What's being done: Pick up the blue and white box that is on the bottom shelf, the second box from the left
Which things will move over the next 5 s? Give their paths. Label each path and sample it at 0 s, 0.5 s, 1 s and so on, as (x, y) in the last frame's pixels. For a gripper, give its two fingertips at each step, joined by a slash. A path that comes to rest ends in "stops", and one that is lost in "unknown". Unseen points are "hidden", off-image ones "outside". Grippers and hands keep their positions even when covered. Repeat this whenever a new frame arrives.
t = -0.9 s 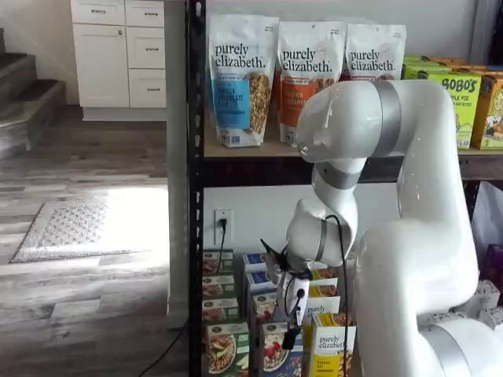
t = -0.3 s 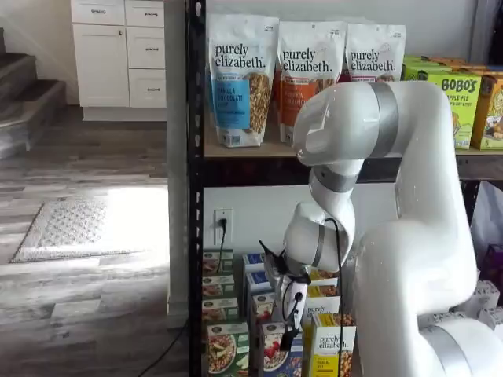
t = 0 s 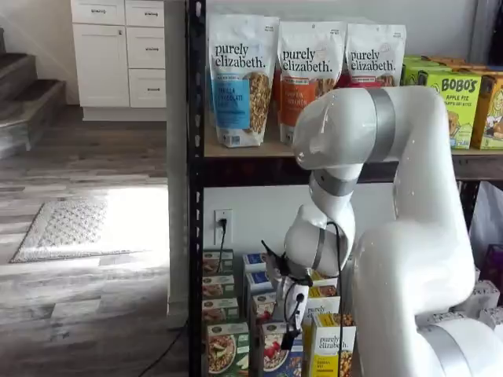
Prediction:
robot gripper: (285, 349)/(292, 331) (285, 346)/(292, 329) (285, 343)/(292, 328) (286, 346)/(291, 330) (286, 349)/(290, 332) (287, 351)/(289, 334) (286, 352)/(288, 337) (285, 351)/(286, 340) (284, 350)/(286, 341) (286, 352)/(287, 342) (288, 357)/(290, 347)

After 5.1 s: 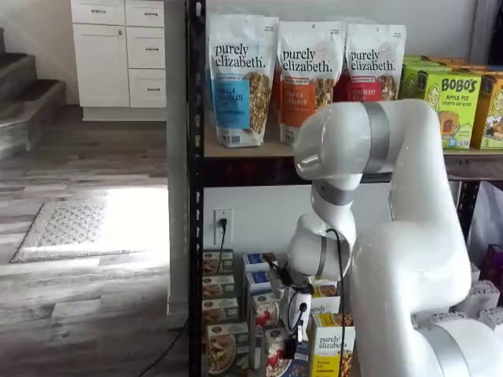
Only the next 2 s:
blue and white oatmeal box: (285, 361) (292, 368) (294, 362) (293, 351) (294, 346)
robot gripper: (288, 358)/(290, 348) (297, 364)/(298, 353) (298, 358)/(299, 349) (298, 348)/(299, 339) (299, 342)/(299, 333)

